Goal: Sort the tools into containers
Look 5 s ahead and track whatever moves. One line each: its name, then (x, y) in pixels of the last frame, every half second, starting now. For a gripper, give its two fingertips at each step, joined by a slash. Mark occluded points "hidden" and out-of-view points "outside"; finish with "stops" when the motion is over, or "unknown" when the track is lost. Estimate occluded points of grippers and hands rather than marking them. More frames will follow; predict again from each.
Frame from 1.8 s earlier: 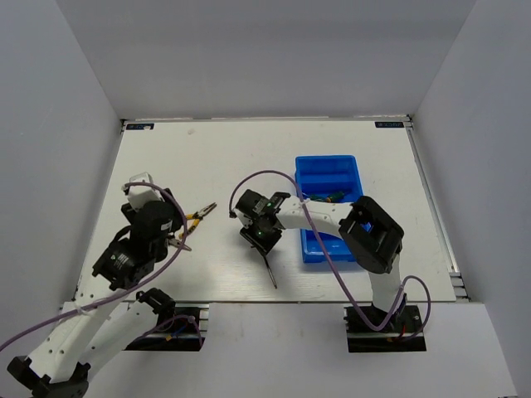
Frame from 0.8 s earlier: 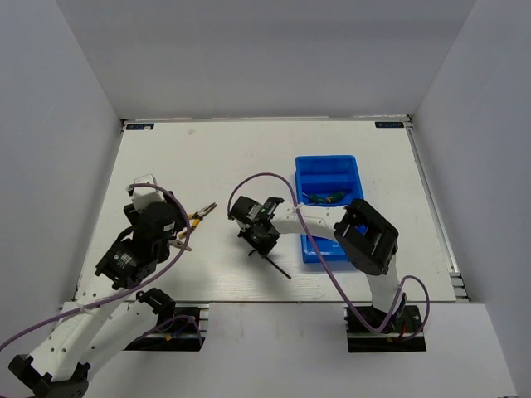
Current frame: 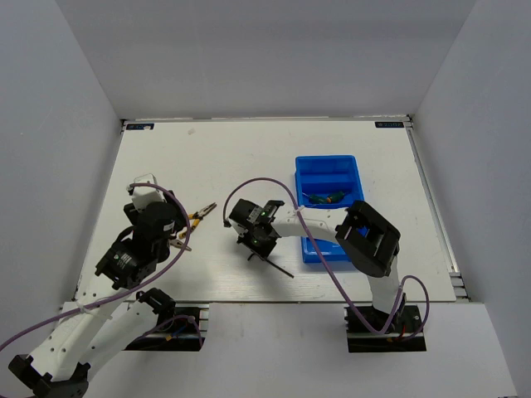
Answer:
black hex key: (271, 264) (275, 232) (301, 210) (328, 202) (330, 202) (329, 212) (329, 217) stops
robot's left gripper: (153, 214)/(176, 206) (152, 214)/(175, 206) (153, 212)/(177, 205) (155, 212)/(178, 205) (156, 212)/(180, 206) (180, 211)/(202, 209) (207, 218)/(220, 217) (190, 220)/(204, 219) (195, 200)/(209, 203) (199, 209)/(210, 213) (202, 210)/(208, 212)
robot's right gripper: (263, 259)/(263, 259) (257, 241)/(257, 241) (302, 190)/(302, 190) (322, 192)/(322, 192) (320, 199)/(320, 199) (321, 205)/(321, 199) (316, 197)/(319, 191) (321, 210)/(324, 205) (323, 209)/(326, 204) (326, 206)/(328, 202) (327, 206)/(330, 199)

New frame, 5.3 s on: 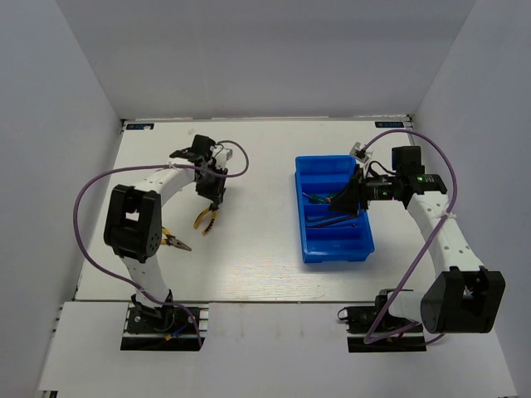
yellow-handled pliers: (209, 213) (238, 199) (265, 195) (309, 197) (331, 221) (329, 228) stops
robot's left gripper: (217, 200)/(222, 201) (239, 183)/(244, 185) (263, 172)/(267, 173) (312, 183)/(315, 186) (330, 205)/(334, 208) (326, 214)/(332, 216) (329, 223)/(335, 225) (331, 224)/(340, 226) (333, 222)/(337, 223) (211, 234)/(234, 223) (200, 236)/(217, 234)
robot's right gripper: (327, 207)/(331, 200) (328, 207)/(331, 200) (333, 204)/(336, 200) (372, 183)/(372, 183) (386, 180)/(386, 180) (388, 180)/(388, 180) (388, 182)/(388, 182) (390, 181)/(390, 181) (391, 181)/(391, 181) (368, 188)/(368, 188) (359, 192)/(359, 192)

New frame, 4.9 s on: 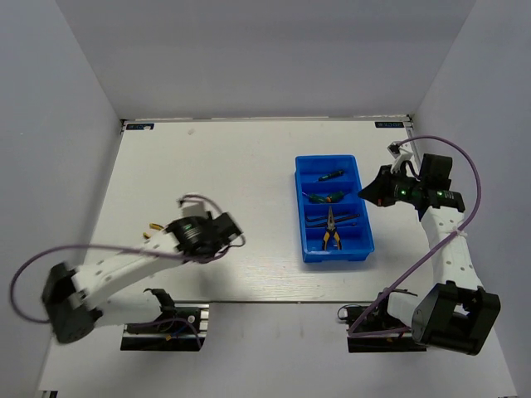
yellow-handled pliers: (168, 239) (168, 239) (168, 239) (168, 239) (168, 239) (168, 239) (169, 238) (213, 191) hidden hidden hidden
robot's left gripper: (189, 243)/(207, 238) (235, 185)/(260, 188) (163, 208)/(182, 193) (151, 233)/(161, 225) (155, 231)/(165, 223) (158, 231)/(165, 225) (168, 221)/(170, 220) (212, 170)/(213, 169) (299, 172)/(300, 172) (327, 183)/(329, 182) (336, 200)/(338, 199)
robot's right gripper: (359, 193)/(359, 193) (359, 192)/(359, 192) (351, 194)/(356, 193) (347, 198)/(351, 196) (345, 198)/(350, 196) (345, 198)/(350, 196) (345, 198)/(351, 196) (356, 192)/(356, 192) (376, 187)/(376, 187) (392, 183)/(392, 183) (400, 183)/(400, 183)

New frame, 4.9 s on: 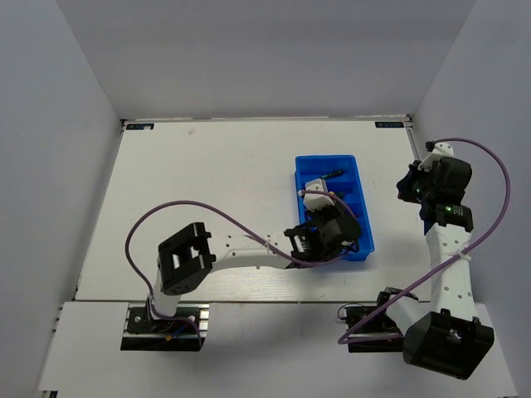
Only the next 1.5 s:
robot's left gripper: (337, 200)/(340, 200) (335, 204)/(337, 203) (333, 214)/(354, 210) (299, 208)/(331, 208)
robot's right gripper: (400, 183)/(400, 183) (402, 183)/(402, 183) (403, 183)/(403, 183) (380, 183)/(404, 186)

